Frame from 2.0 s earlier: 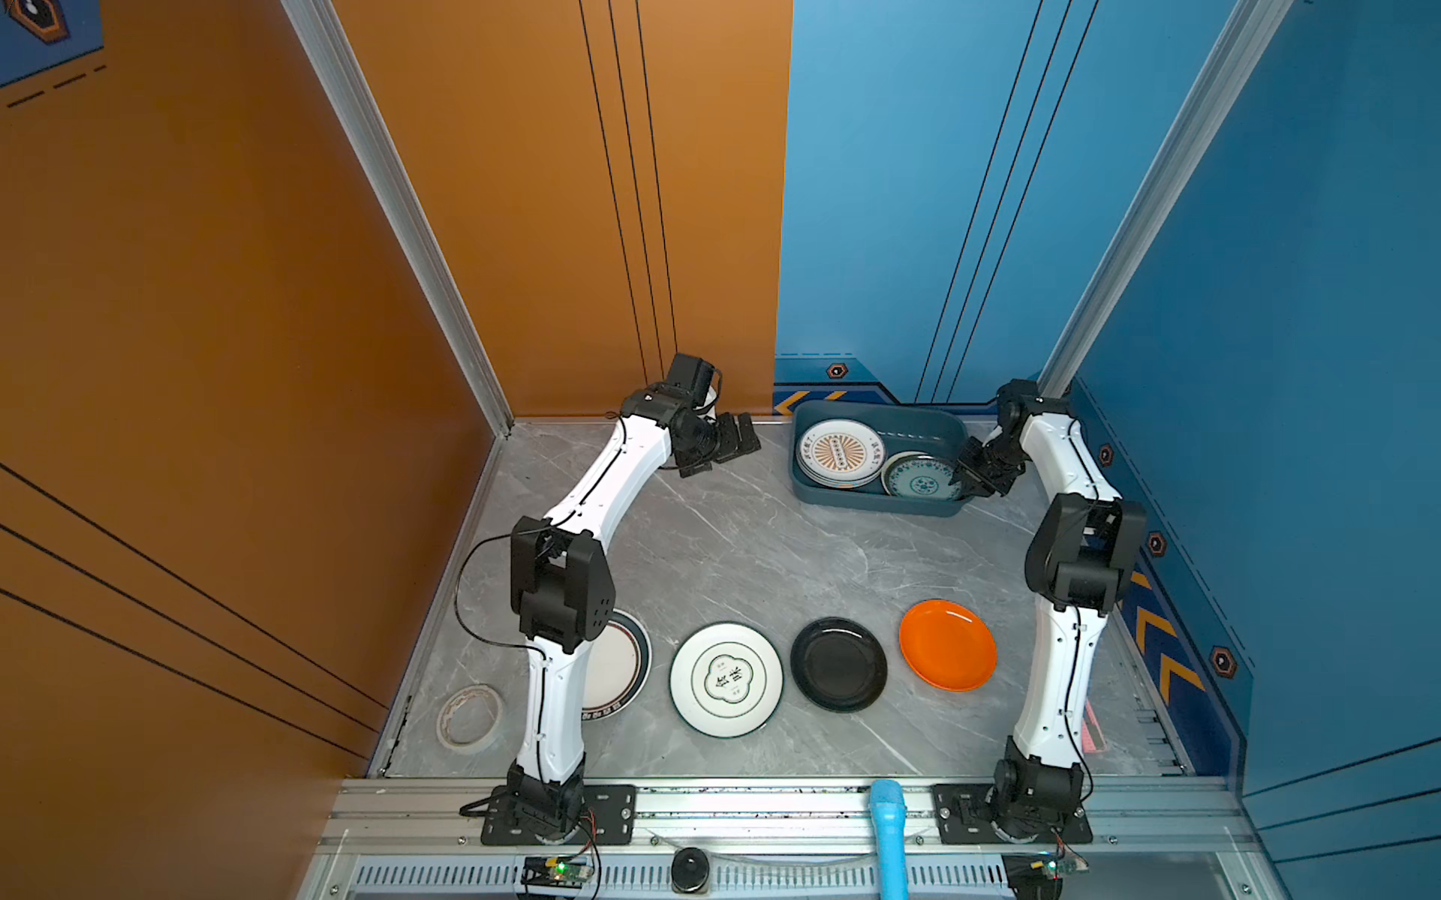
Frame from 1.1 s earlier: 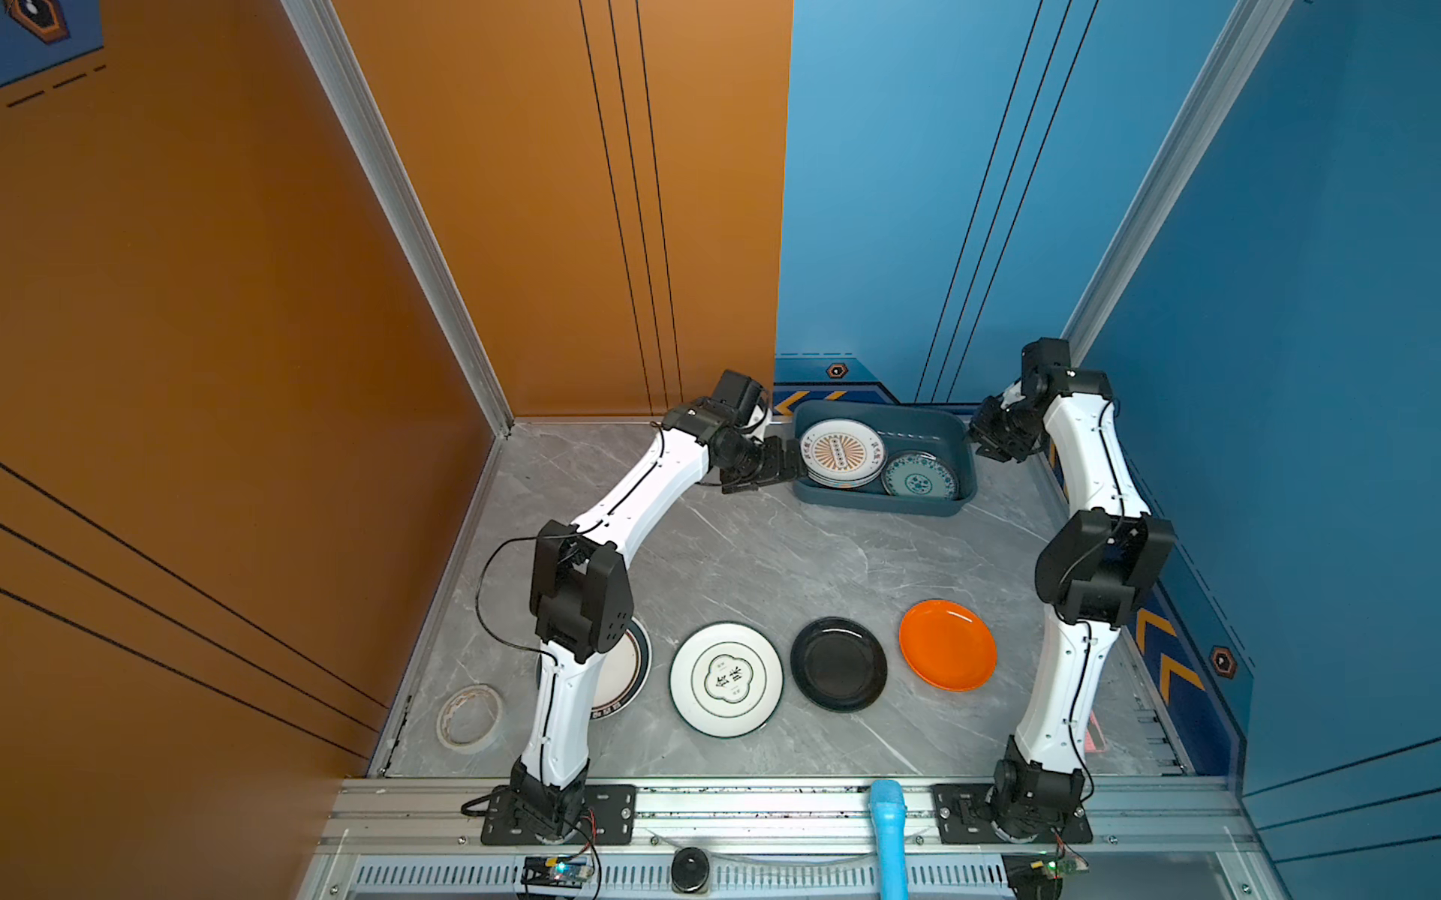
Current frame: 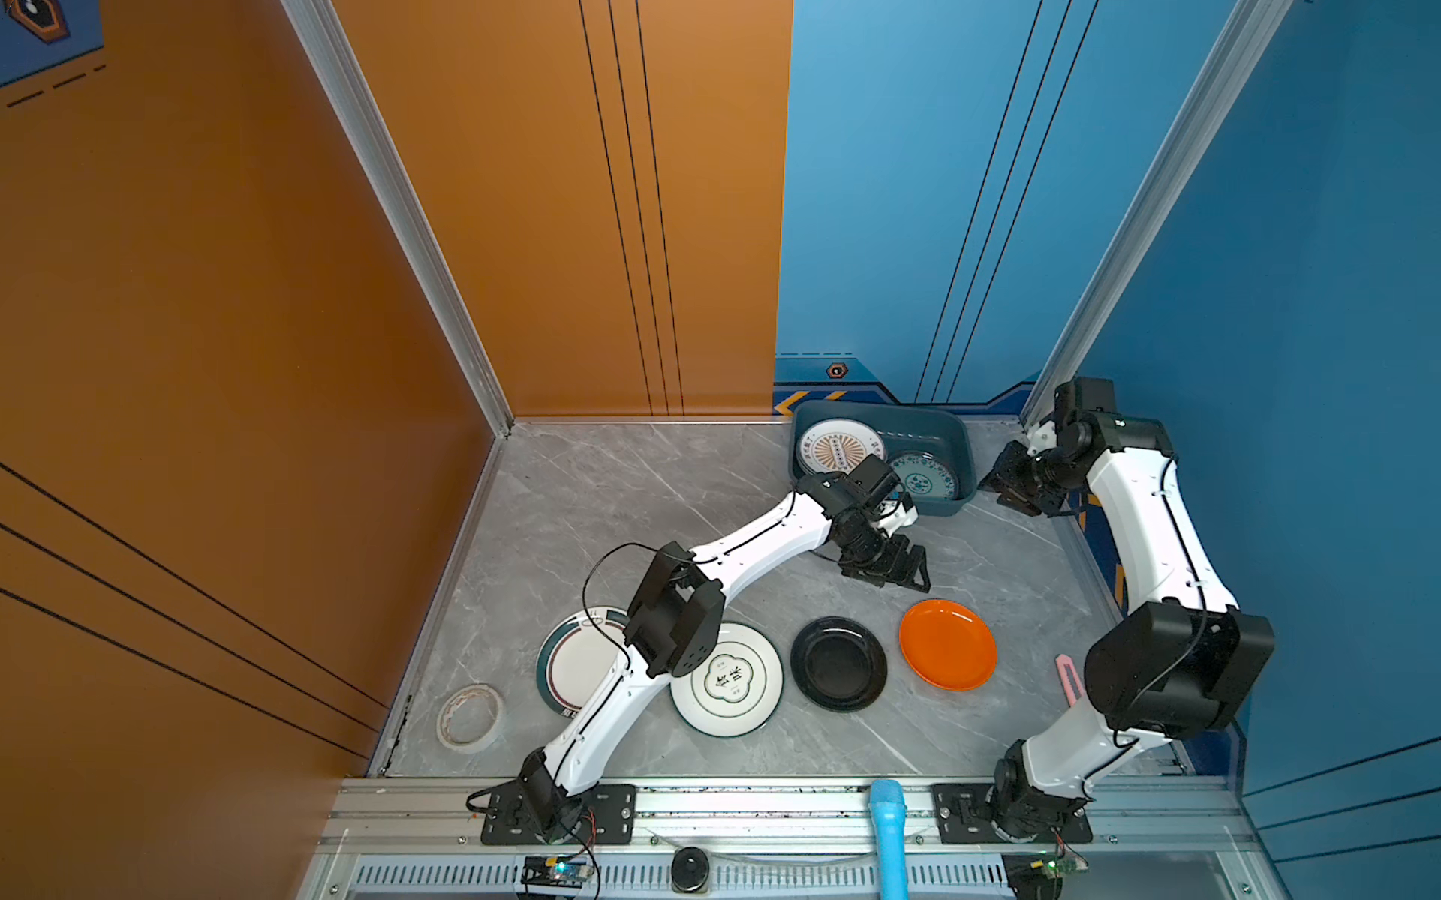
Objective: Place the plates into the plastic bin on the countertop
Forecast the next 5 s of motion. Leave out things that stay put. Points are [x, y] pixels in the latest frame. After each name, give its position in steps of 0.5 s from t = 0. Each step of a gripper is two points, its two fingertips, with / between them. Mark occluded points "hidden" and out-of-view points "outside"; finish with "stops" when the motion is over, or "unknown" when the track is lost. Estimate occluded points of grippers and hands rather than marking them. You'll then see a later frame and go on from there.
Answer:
orange plate: [948, 643] [948, 643] [948, 643] [947, 645] [946, 647] [931, 622] [892, 549] [831, 472] [826, 472] [810, 453] [805, 454]
robot's left gripper: [886, 583]/[929, 590] [893, 599]/[927, 604] [899, 616]/[926, 620] [905, 628]/[918, 630] [907, 629]/[909, 629] [896, 613]/[897, 613] [848, 534]/[850, 534] [791, 471]/[793, 471] [784, 471]/[786, 471] [771, 456]/[772, 456] [768, 456]/[769, 455]
robot's right gripper: [980, 487]/[998, 500] [977, 491]/[995, 504] [976, 491]/[994, 504] [971, 495]/[989, 508] [973, 498]/[991, 511] [980, 495]/[1000, 509] [965, 456]/[990, 480] [894, 430]/[915, 454] [853, 424]/[869, 443] [841, 437]/[851, 451] [824, 455]/[827, 459]

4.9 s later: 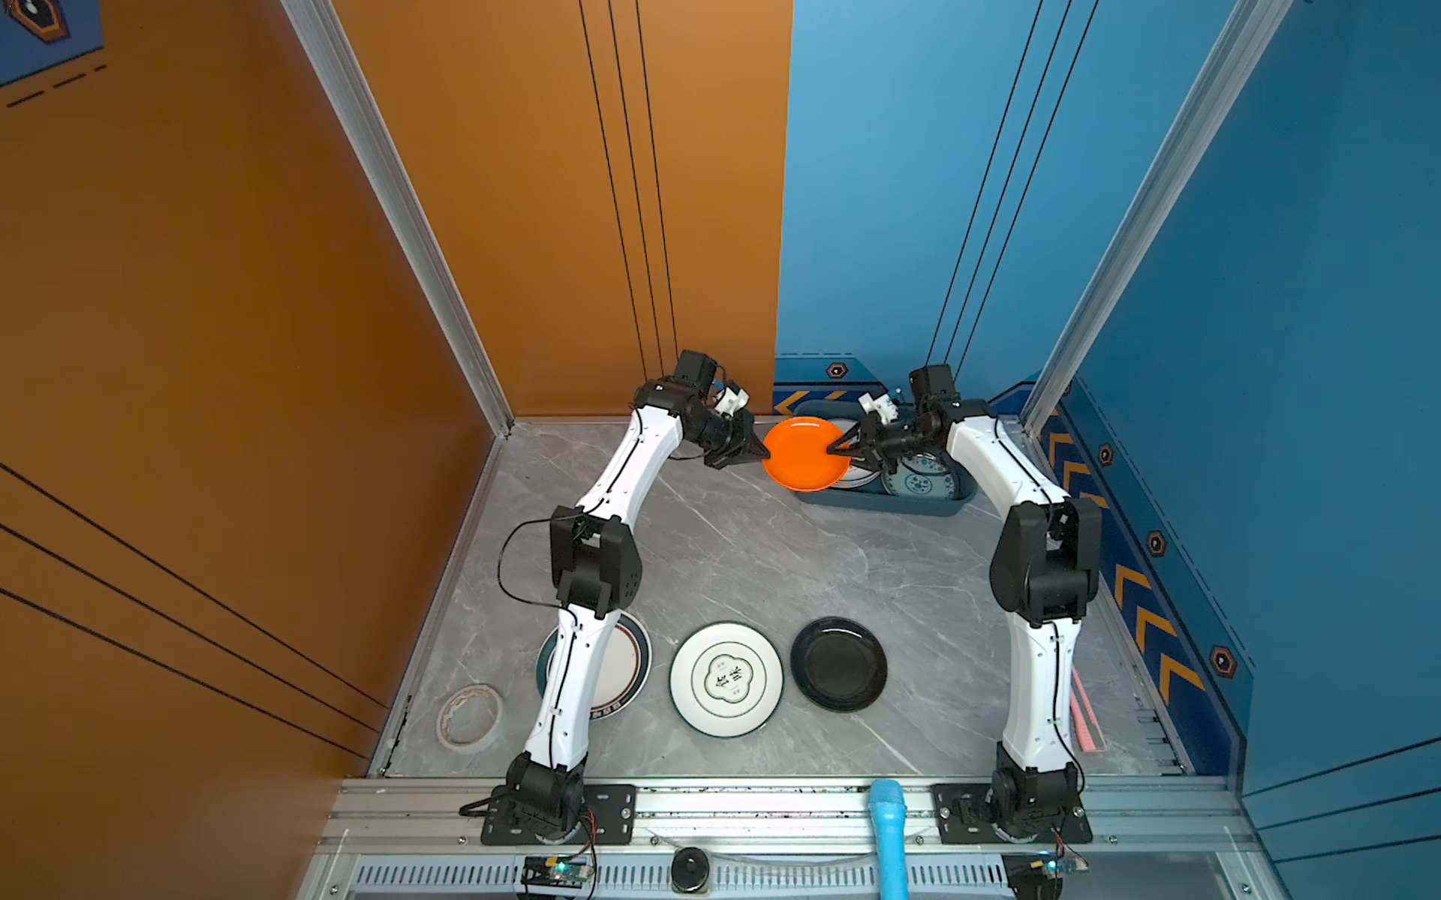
orange plate: [806, 454] [802, 452] [869, 436] [912, 454] [926, 464] [928, 469] stops
robot's left gripper: [769, 457]/[770, 456] [763, 458]/[769, 455] [739, 463]/[778, 445] [720, 461]/[764, 446] [730, 463]/[775, 452] [719, 462]/[764, 450] [717, 464]/[762, 452] [718, 465]/[763, 453] [719, 469]/[764, 458] [766, 516]/[811, 517] [793, 586]/[833, 595]
robot's right gripper: [827, 451]/[832, 457] [824, 456]/[826, 459] [890, 442]/[891, 445] [941, 460]/[944, 463] [950, 463]/[953, 465] [950, 471]/[953, 474] [949, 475]/[956, 482] [954, 480]/[966, 490] [958, 477]/[971, 487] [959, 437]/[972, 448] [949, 463]/[964, 474]

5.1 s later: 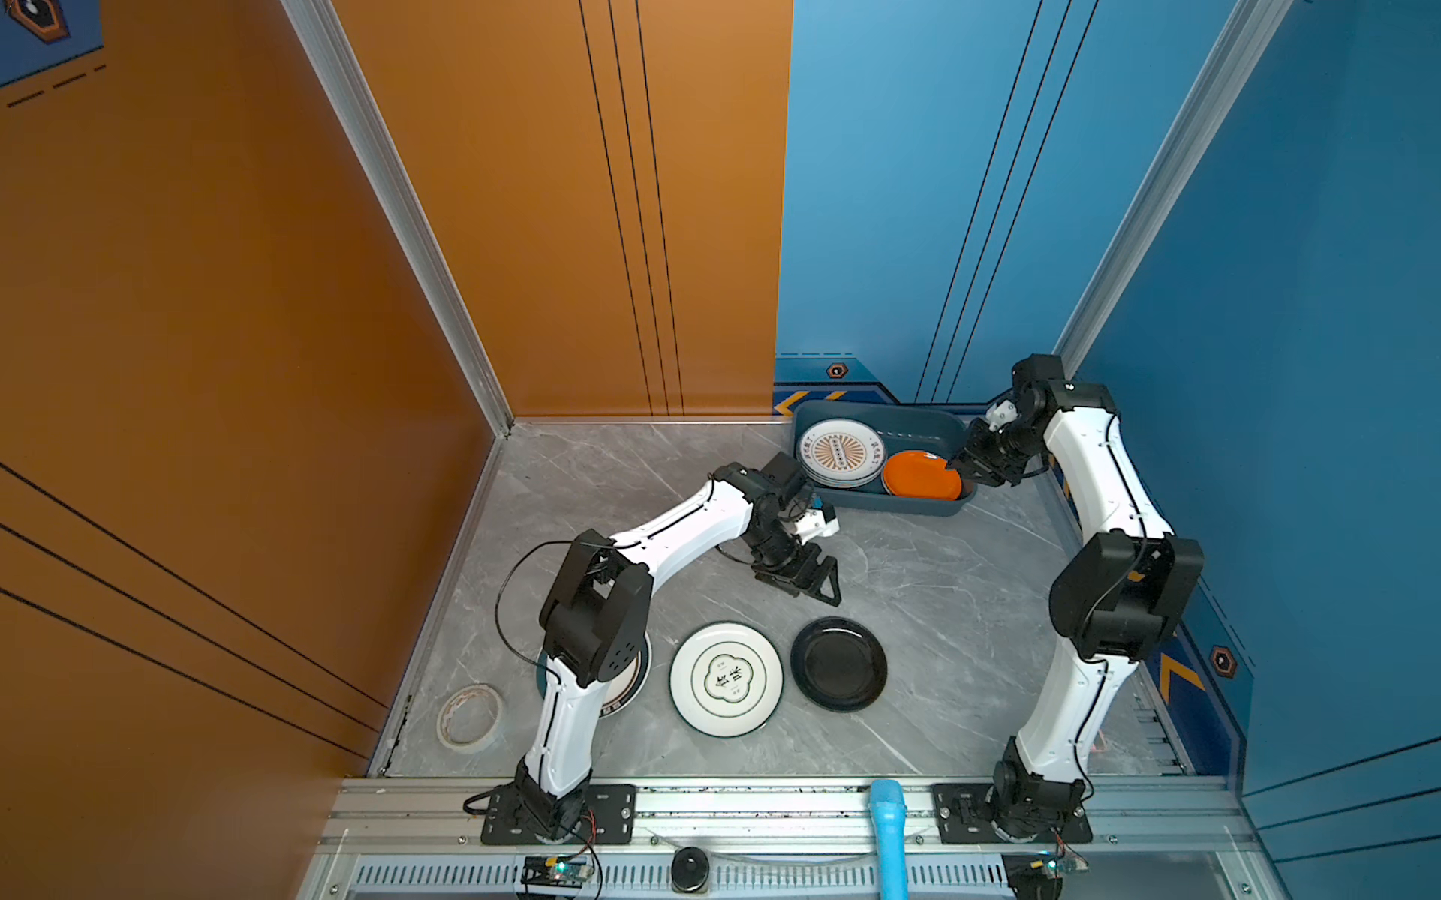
black plate: [838, 664] [838, 664] [838, 664] [838, 664] [839, 666] [837, 656] [828, 605] [826, 527] [808, 497] [806, 478] [798, 469]
robot's left gripper: [801, 594]/[838, 605] [811, 625]/[842, 635] [801, 628]/[831, 639] [795, 632]/[820, 640] [805, 645]/[817, 649] [805, 642]/[807, 642] [791, 589]/[793, 589] [789, 518]/[791, 518] [767, 496]/[769, 495] [768, 481]/[770, 480] [763, 475]/[765, 474]
robot's right gripper: [948, 467]/[963, 477] [949, 478]/[965, 488] [949, 483]/[964, 493] [953, 483]/[968, 494] [951, 493]/[967, 504] [958, 489]/[974, 500] [948, 477]/[966, 491] [887, 450]/[910, 468] [851, 459]/[869, 474] [830, 461]/[841, 471] [823, 467]/[825, 469]

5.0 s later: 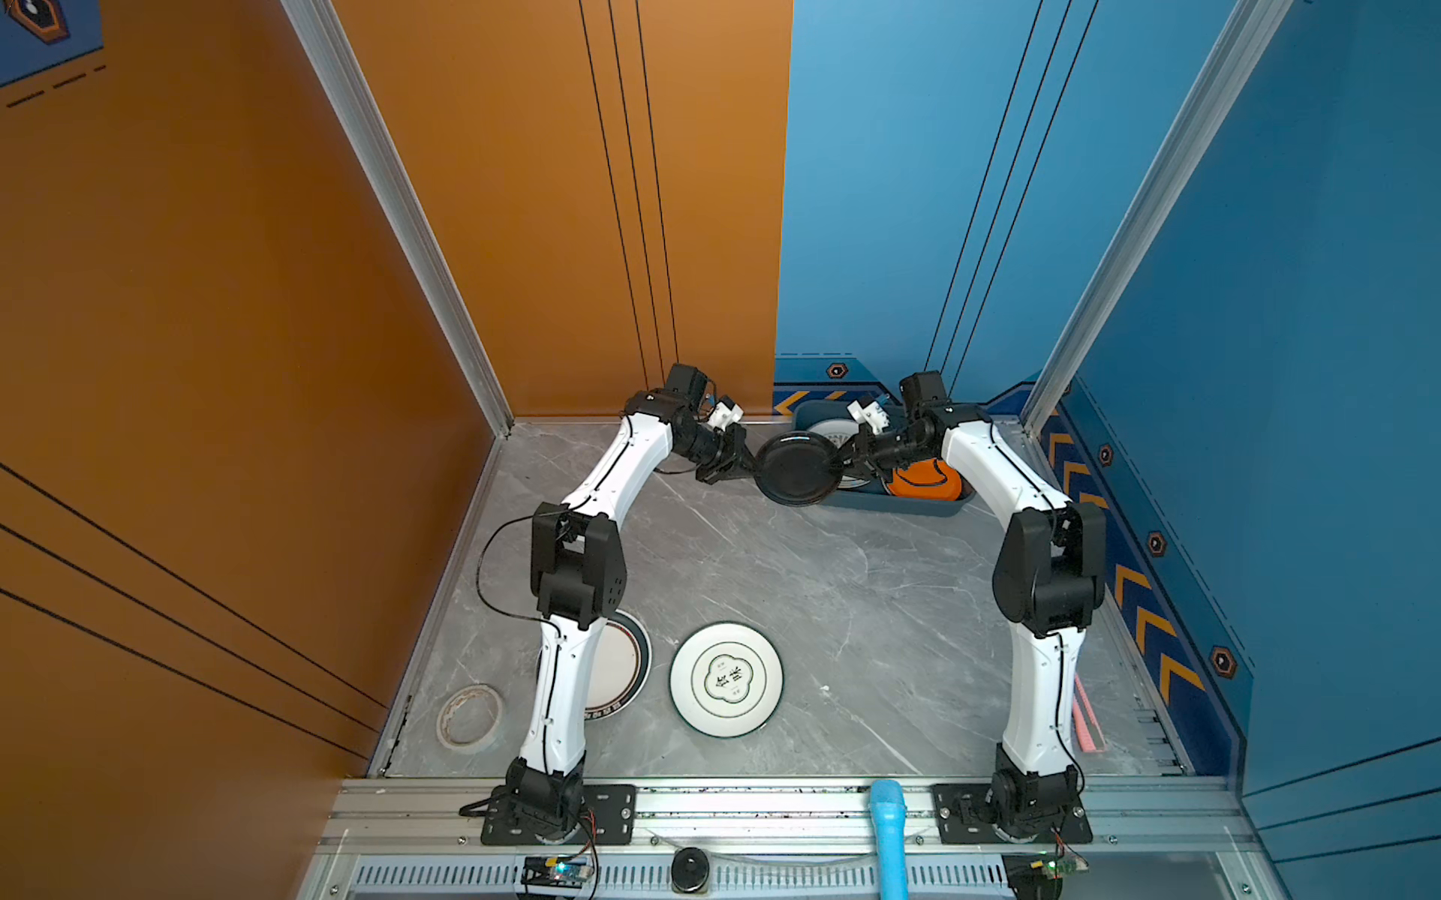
black plate: [797, 468] [811, 450] [870, 443] [915, 453] [922, 467] stops
robot's left gripper: [762, 473]/[764, 472] [751, 469]/[776, 454] [715, 457]/[755, 440] [674, 460]/[716, 439] [672, 459]/[714, 437] [672, 459]/[713, 437] [673, 459]/[715, 437] [673, 459]/[715, 437] [670, 478]/[712, 458] [657, 491]/[702, 470] [646, 520]/[693, 497]
robot's right gripper: [823, 467]/[825, 468] [835, 448]/[837, 450] [928, 438]/[930, 440] [947, 455]/[949, 457] [948, 471]/[950, 473] [952, 476]/[954, 478] [949, 480]/[962, 491] [955, 472]/[972, 486] [955, 453]/[971, 467] [840, 463]/[858, 473] [782, 578]/[800, 583]

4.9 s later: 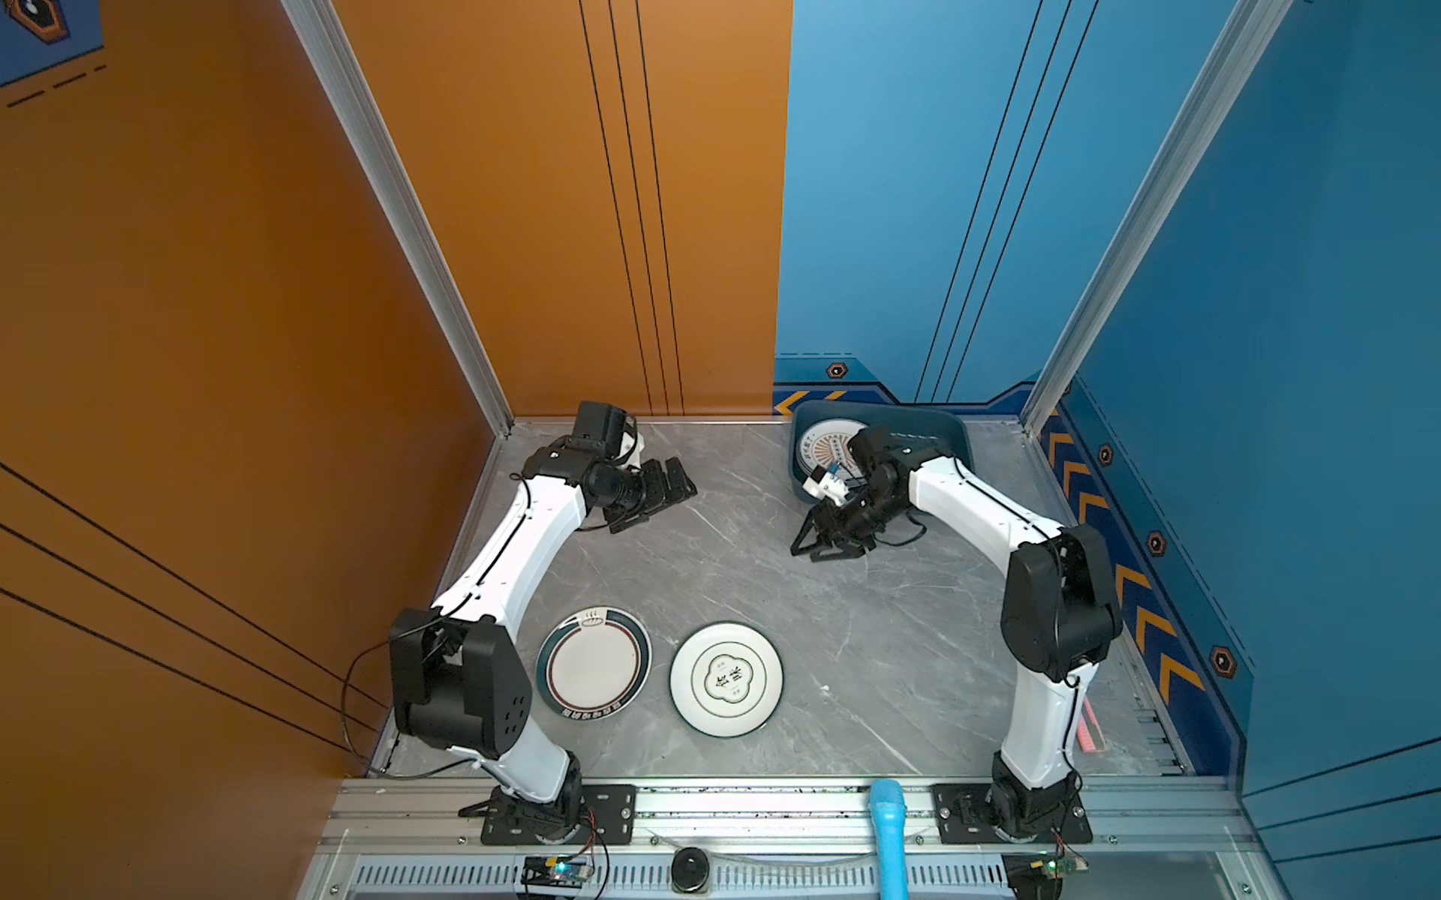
white plate with central emblem: [725, 679] [725, 679] [725, 679] [725, 679] [724, 665] [743, 603] [757, 535] [765, 507] [769, 500] [776, 496] [793, 473]
robot's left gripper: [648, 514]/[694, 491] [648, 540]/[694, 515] [648, 545]/[692, 521] [646, 550]/[690, 525] [645, 548]/[689, 524] [649, 548]/[693, 524] [681, 522]/[714, 496] [712, 505]/[728, 490] [726, 496]/[728, 493] [733, 495]/[734, 494] [732, 494]/[741, 484]
robot's right gripper: [792, 552]/[811, 559] [768, 625]/[786, 627] [773, 647]/[790, 649] [762, 652]/[772, 653] [762, 652]/[764, 652] [786, 609]/[787, 609] [807, 517]/[809, 518] [811, 505]/[812, 506] [816, 501]/[817, 502] [801, 496]/[808, 503] [798, 493]/[800, 495]

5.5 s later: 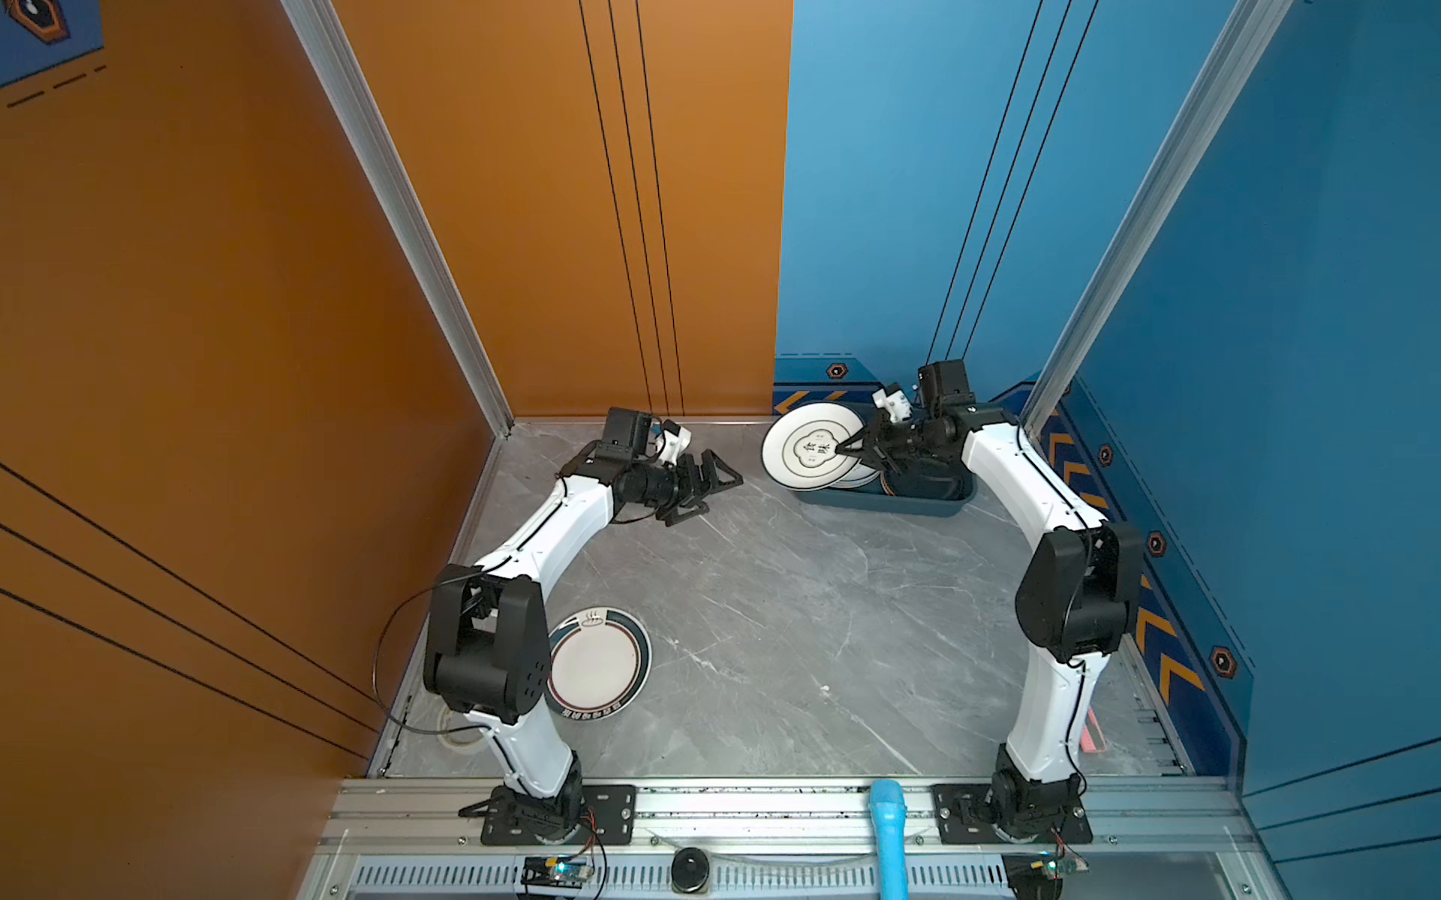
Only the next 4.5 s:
white plate with central emblem: [813, 445] [845, 436] [853, 439] [850, 444] stops
robot's left gripper: [707, 506]/[740, 480] [652, 505]/[690, 477] [649, 507]/[686, 478] [646, 505]/[684, 477] [646, 506]/[683, 477] [645, 515]/[682, 486] [624, 519]/[663, 489] [617, 548]/[657, 517] [616, 576]/[656, 545] [609, 579]/[649, 546]
robot's right gripper: [837, 450]/[839, 453] [866, 443]/[868, 445] [877, 448]/[878, 451] [874, 449]/[880, 459] [866, 460]/[876, 475] [865, 466]/[878, 482] [798, 433]/[814, 447] [687, 582]/[708, 587] [657, 628]/[678, 631] [640, 639]/[658, 643]

